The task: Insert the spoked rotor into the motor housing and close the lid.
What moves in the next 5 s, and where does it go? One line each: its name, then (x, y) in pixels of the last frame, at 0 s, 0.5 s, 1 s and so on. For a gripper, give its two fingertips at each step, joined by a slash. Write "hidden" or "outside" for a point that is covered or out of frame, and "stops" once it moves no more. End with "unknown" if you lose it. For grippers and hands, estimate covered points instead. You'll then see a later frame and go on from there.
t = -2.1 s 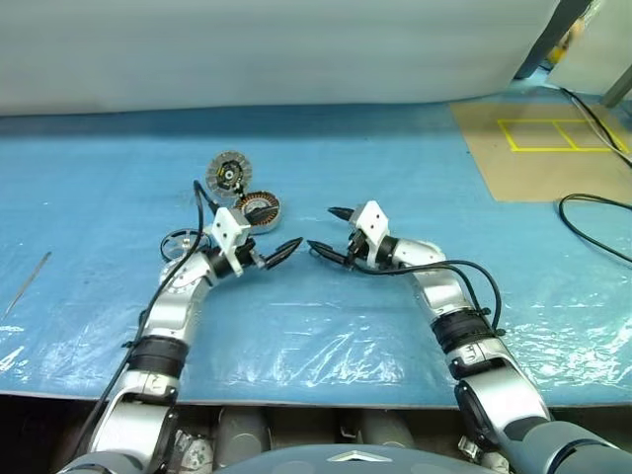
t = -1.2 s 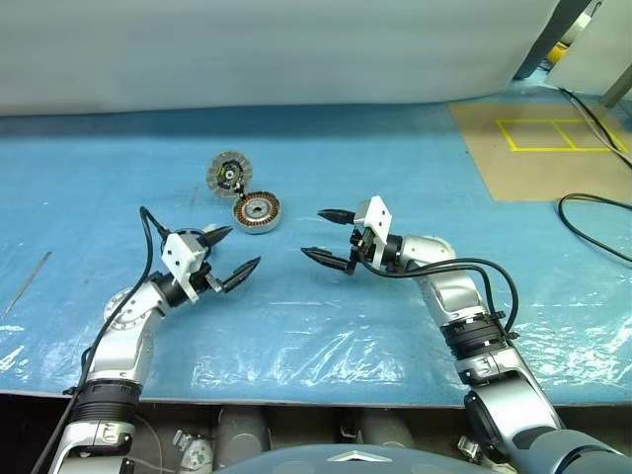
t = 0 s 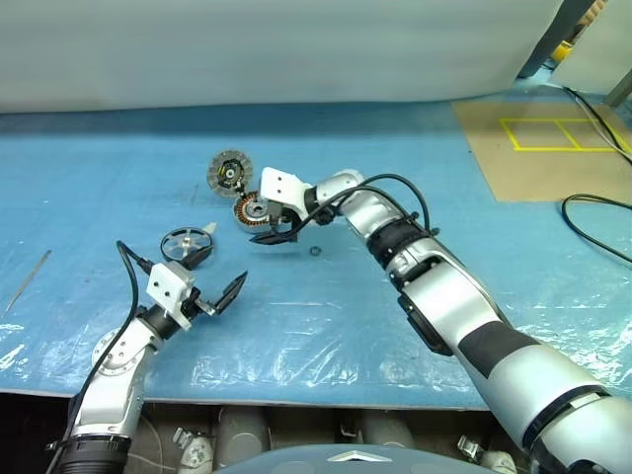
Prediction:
motor housing with copper windings: (257, 211) (254, 211) (255, 212) (255, 214) (254, 219) (254, 228) (253, 253) stops
round gray lid with circuit board: (229, 174) (227, 173) (229, 175) (228, 178) (226, 185) (223, 197) (218, 222) (216, 225) (213, 228) stops
left gripper: (214, 246)/(247, 271) (208, 249)/(244, 273) (209, 247)/(245, 270) (211, 243)/(248, 268) (214, 245)/(250, 270) (215, 247)/(251, 273) (215, 250)/(251, 277) (211, 262)/(246, 290) (207, 274)/(241, 302) (210, 274)/(245, 302) (213, 273)/(247, 300)
right gripper: (257, 205)/(249, 240) (253, 214)/(251, 250) (254, 215)/(253, 248) (253, 216)/(249, 242) (252, 221)/(249, 241) (252, 230)/(250, 247) (256, 249)/(255, 270) (275, 233)/(270, 262) (294, 218)/(284, 254) (313, 228)/(298, 259) (315, 235)/(302, 264)

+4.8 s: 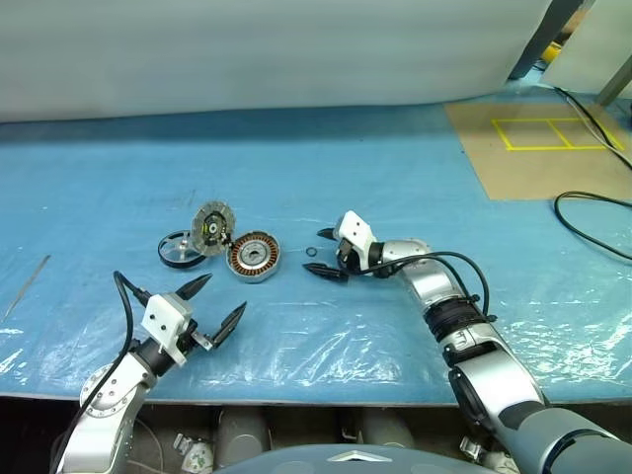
small dark ring washer: (312, 251) (312, 251) (294, 242) (268, 240) (254, 247) (251, 250) (252, 251) (249, 251) (248, 252) (244, 244) (245, 252)
right gripper: (316, 233)/(302, 265) (313, 239)/(302, 263) (294, 234)/(288, 250) (268, 233)/(264, 245) (254, 241)/(250, 252) (251, 245)/(248, 255) (251, 246)/(248, 256) (248, 246)/(245, 256) (248, 247)/(245, 257) (243, 239)/(241, 248) (244, 248)/(241, 256)

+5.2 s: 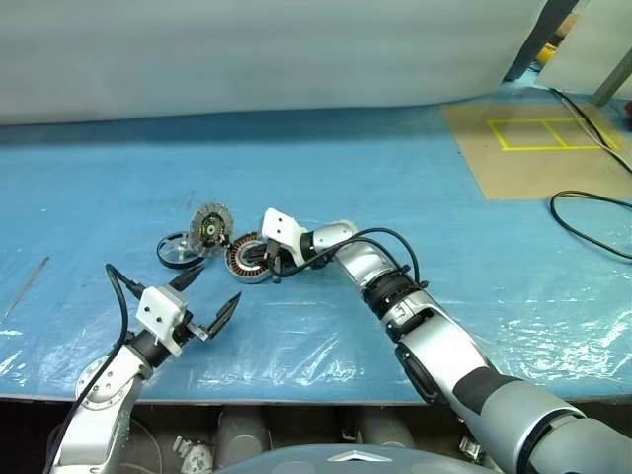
small dark ring washer: (245, 256) (244, 250) (242, 247) (247, 252) (248, 247) (250, 243) (253, 251) (251, 258) (246, 261) stops
right gripper: (244, 252)/(241, 260) (242, 246)/(240, 254) (241, 243)/(238, 250) (245, 248)/(243, 255) (247, 244)/(245, 250) (248, 239)/(247, 245) (251, 247)/(249, 253) (249, 254)/(246, 259) (244, 257)/(242, 262) (241, 259)/(239, 263) (236, 255)/(234, 260)

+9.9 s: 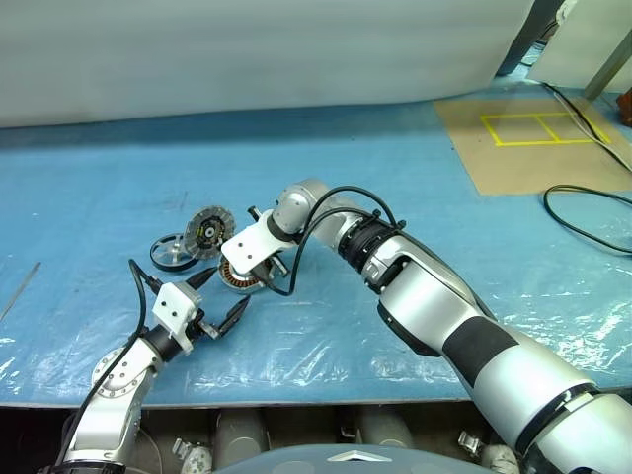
motor housing with copper windings: (245, 268) (245, 266) (250, 264) (256, 263) stops
round gray lid with circuit board: (209, 232) (211, 228) (215, 227) (219, 226) (222, 225) stops
left gripper: (218, 267)/(251, 294) (217, 268)/(251, 294) (219, 267)/(252, 294) (220, 266)/(253, 293) (220, 266)/(253, 293) (220, 265)/(253, 292) (219, 266)/(252, 293) (219, 266)/(252, 293) (196, 262)/(229, 288) (165, 248)/(194, 279) (161, 232)/(175, 268)
right gripper: (245, 262)/(247, 266) (245, 261)/(247, 265) (246, 255)/(248, 259) (248, 249)/(250, 253) (223, 235)/(222, 241) (244, 260)/(243, 265) (243, 246)/(241, 251) (253, 250)/(251, 255) (253, 242)/(252, 247) (258, 231)/(257, 236) (260, 241)/(259, 246)

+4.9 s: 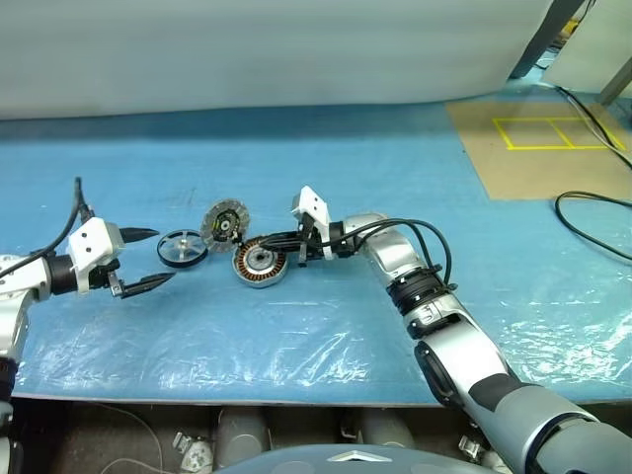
left gripper: (160, 233)/(176, 273) (167, 227)/(172, 252) (177, 226)/(177, 252) (187, 225)/(183, 253) (188, 229)/(184, 256) (188, 232)/(184, 259) (190, 229)/(184, 256) (191, 227)/(184, 256) (190, 226)/(186, 254) (197, 227)/(191, 256) (194, 233)/(187, 255)

